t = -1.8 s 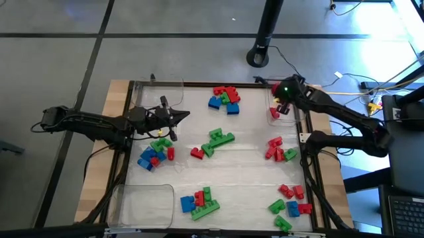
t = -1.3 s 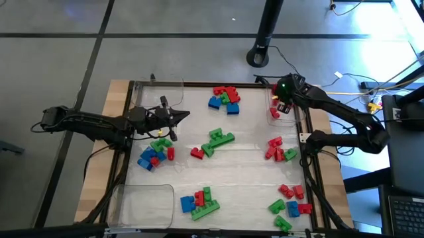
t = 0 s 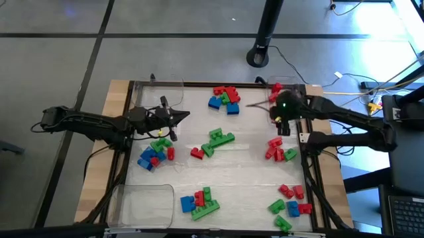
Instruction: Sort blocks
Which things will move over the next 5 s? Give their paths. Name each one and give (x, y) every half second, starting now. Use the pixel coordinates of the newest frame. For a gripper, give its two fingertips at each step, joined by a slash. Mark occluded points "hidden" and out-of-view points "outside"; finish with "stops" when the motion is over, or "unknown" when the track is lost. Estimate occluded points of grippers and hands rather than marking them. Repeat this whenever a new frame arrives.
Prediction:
robot's right gripper: (272, 123)/(272, 113) (271, 141)/(270, 131) (276, 146)/(274, 136) (277, 145)/(276, 136) (274, 146)/(272, 138) (274, 144)/(272, 137) (271, 136)/(269, 129) (266, 124)/(265, 120) (264, 134)/(259, 125) (261, 134)/(254, 127) (262, 130)/(257, 124)

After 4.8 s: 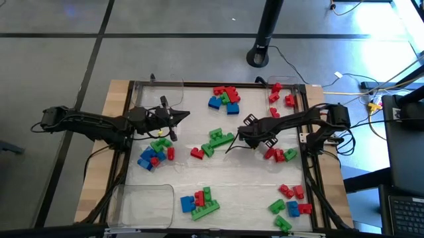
robot's right gripper: (261, 132)/(255, 126) (263, 131)/(258, 124) (261, 127)/(260, 125) (261, 126)/(260, 124) (257, 121)/(257, 121) (260, 113)/(259, 113) (275, 99)/(275, 98) (285, 96)/(285, 95) (286, 104)/(288, 95) (280, 113)/(280, 103) (270, 132)/(269, 122)

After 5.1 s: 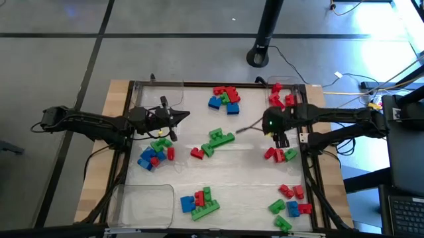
small red block: (270, 153) (270, 153) hidden hidden hidden hidden hidden hidden hidden hidden (289, 110)
robot's right gripper: (271, 136)/(269, 126) (274, 156)/(270, 146) (273, 158)/(269, 149) (271, 157)/(266, 148) (270, 156)/(267, 151) (268, 152)/(265, 147) (268, 140)/(266, 135) (272, 121)/(271, 115) (278, 107)/(279, 101) (279, 103)/(281, 96) (279, 106)/(282, 93)

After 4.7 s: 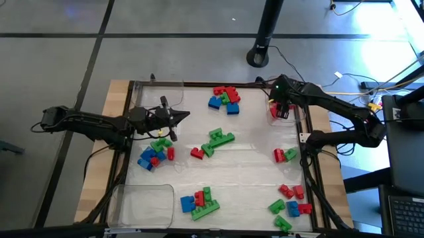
robot's right gripper: (279, 104)/(282, 95) (277, 107)/(280, 95) (270, 128)/(270, 116) (270, 150)/(268, 137) (279, 158)/(276, 145) (286, 160)/(283, 147) (282, 162)/(280, 150) (280, 161)/(278, 149) stops

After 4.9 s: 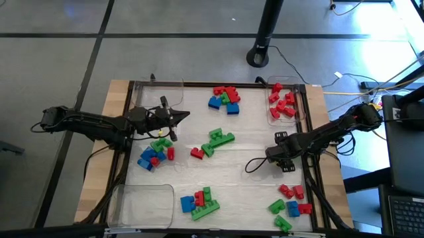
small red block: hidden hidden hidden hidden (271, 137) (273, 123) hidden hidden hidden (274, 106) (274, 106)
robot's right gripper: (281, 161)/(278, 147) (279, 161)/(275, 147) (278, 159)/(275, 149) (276, 159)/(273, 147) (275, 149)/(273, 137) (276, 133)/(275, 121) (283, 118)/(282, 107) (284, 107)/(286, 95) (283, 107)/(286, 94) (260, 106)/(263, 93) (239, 104)/(242, 92)

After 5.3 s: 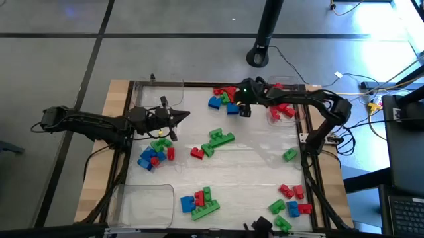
large red block: (232, 95) (232, 95) (232, 95) (232, 95) (231, 95) (238, 91) (248, 86) (259, 82) (267, 86) (275, 90) (278, 93)
robot's right gripper: (238, 104)/(239, 92) (238, 102)/(236, 91) (241, 105)/(238, 94) (239, 105)/(237, 98) (238, 103)/(237, 99) (241, 102)/(240, 98) (249, 97)/(248, 92) (267, 93)/(267, 87) (285, 99)/(286, 94) (285, 103)/(286, 98) (286, 105)/(288, 95)

